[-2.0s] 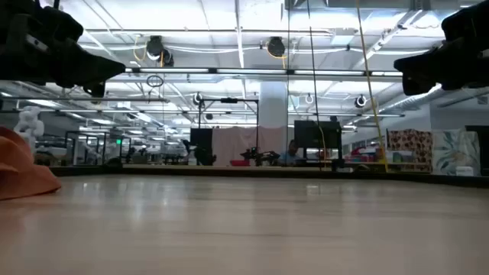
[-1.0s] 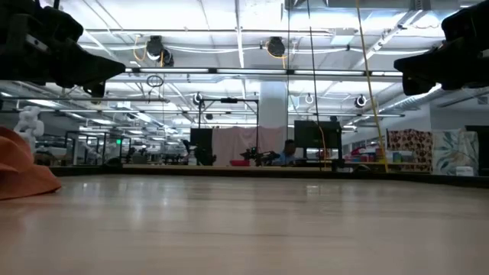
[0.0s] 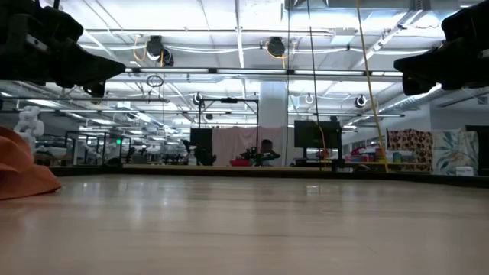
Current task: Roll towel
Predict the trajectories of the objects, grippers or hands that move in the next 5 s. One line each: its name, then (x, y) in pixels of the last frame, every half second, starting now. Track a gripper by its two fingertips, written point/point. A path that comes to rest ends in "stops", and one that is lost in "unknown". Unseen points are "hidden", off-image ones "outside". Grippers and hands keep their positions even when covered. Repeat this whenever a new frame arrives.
orange towel: (15, 170) (15, 170) (15, 170) (15, 170) (15, 170) (15, 170) (15, 170) (15, 170) (15, 170) (37, 164) (93, 151)
robot's left gripper: (123, 69)/(123, 69) (123, 69)/(123, 69) (123, 69)/(123, 69) (123, 69)/(123, 69) (123, 69)/(123, 69) (123, 69)/(123, 69) (125, 50)/(125, 50) (109, 84)/(108, 78) (32, 117)/(30, 100) outside (116, 107)/(116, 106)
robot's right gripper: (395, 65)/(395, 65) (395, 65)/(395, 65) (395, 65)/(395, 65) (395, 65)/(395, 65) (395, 65)/(395, 65) (395, 63)/(395, 63) (395, 67)/(395, 67) (393, 82)/(393, 82) (393, 86)/(393, 86) (389, 86)/(389, 86) (388, 87)/(388, 87)

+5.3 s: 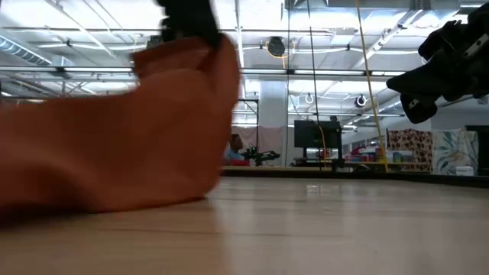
orange towel: (126, 143) (196, 185) (251, 188) (283, 187) (300, 189) (302, 194) (294, 203) (289, 208) stops
robot's left gripper: (226, 50)/(227, 49) (311, 62)/(312, 62) (329, 56)/(330, 55) (342, 44)/(343, 42) (356, 65)/(358, 64) (361, 69)/(381, 53) (300, 77)/(320, 65) (237, 118)/(251, 120) (213, 162)/(219, 167) (225, 132)/(226, 133) (212, 158)/(222, 165)
robot's right gripper: (388, 86)/(388, 86) (404, 91)/(394, 100) (410, 90)/(394, 103) (434, 74)/(409, 91) (441, 72)/(414, 90) (424, 84)/(403, 95) (432, 87)/(410, 103) (428, 126)/(409, 136) (419, 126)/(403, 137) (418, 125)/(403, 136) (416, 117)/(400, 129)

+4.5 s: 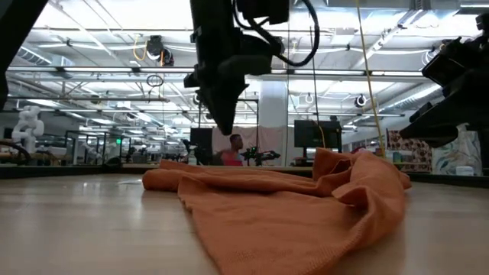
orange towel: (289, 208) (289, 208) (289, 208) (289, 208) (289, 208) (289, 208) (290, 209) (284, 210) (264, 206) (271, 207) (263, 196)
robot's left gripper: (225, 132)/(226, 133) (212, 158)/(222, 165) (228, 157)/(229, 157) (229, 155)/(237, 157) (228, 154)/(237, 160) (225, 164)/(225, 164) (219, 159)/(224, 162) (210, 179)/(212, 180) (206, 144)/(207, 145) (201, 177)/(204, 184) (224, 159)/(224, 159)
robot's right gripper: (418, 125)/(403, 136) (416, 117)/(400, 129) (401, 119)/(389, 128) (414, 119)/(399, 131) (404, 119)/(393, 130) (394, 123)/(386, 132) (387, 122)/(379, 131) stops

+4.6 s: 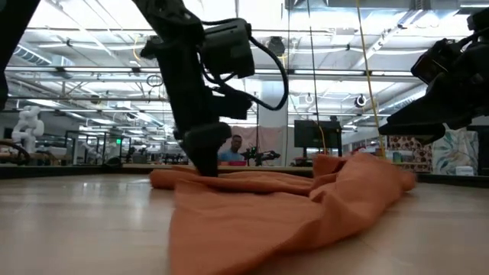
orange towel: (272, 207) (260, 194) (249, 181) (241, 172) (240, 169) (239, 167) (239, 167) (240, 167) (250, 164) (246, 182) (244, 188)
robot's left gripper: (210, 183)/(214, 188) (225, 145)/(226, 145) (230, 124)/(230, 124) (237, 96)/(237, 96) (242, 89)/(242, 89) (236, 90)/(236, 90) (231, 91)/(231, 91) (214, 99)/(214, 99) (239, 94)/(239, 94) (200, 125)/(203, 122) (136, 186)/(132, 189)
robot's right gripper: (388, 123)/(380, 132) (389, 125)/(381, 134) (393, 131)/(383, 138) (355, 102)/(353, 107) (302, 110)/(305, 112) (293, 152)/(295, 151) (305, 178)/(305, 179) (318, 120)/(318, 121) (405, 136)/(404, 136) outside/(475, 158) (395, 145)/(389, 148)

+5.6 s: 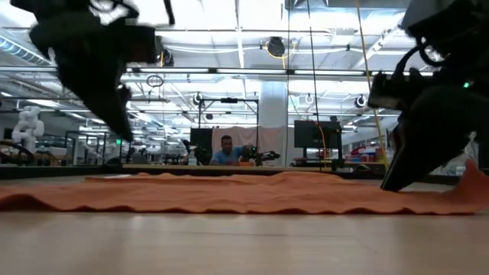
orange towel: (244, 194) (244, 194) (244, 196) (241, 203) stops
robot's left gripper: (133, 139)/(127, 131) (154, 149)/(149, 153) (136, 188)/(134, 192) (148, 154)/(144, 154) (182, 136)/(180, 136) (153, 167)/(150, 169) (129, 189)/(126, 190) (155, 161)/(152, 159) (168, 150)/(165, 147) (192, 127)/(190, 124) (203, 161)/(202, 161)
robot's right gripper: (386, 188)/(384, 188) (345, 157)/(345, 154) (337, 197)/(339, 195) (338, 145)/(341, 146) (326, 161)/(333, 162) (326, 185)/(333, 185) (355, 168)/(362, 168) (382, 181)/(384, 177) (379, 187)/(380, 180) (383, 185)/(382, 177) (359, 189)/(358, 180)

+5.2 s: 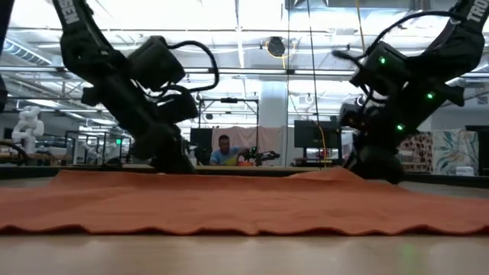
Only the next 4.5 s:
robot's left gripper: (197, 184)/(197, 186) (182, 193)/(181, 197) (180, 197)/(177, 199) (185, 194)/(182, 197) (213, 145)/(213, 146) (222, 178)/(222, 180) (214, 177)/(212, 178) (177, 182)/(174, 184) (171, 192)/(169, 196) (174, 191)/(172, 196)
robot's right gripper: (340, 180)/(339, 172) (325, 155)/(324, 147) (364, 184)/(362, 175) (331, 182)/(328, 176) (331, 171)/(330, 164) (310, 153)/(310, 148) (293, 155)/(291, 158) (283, 168)/(279, 175) (320, 158)/(318, 167) (305, 172)/(302, 178)

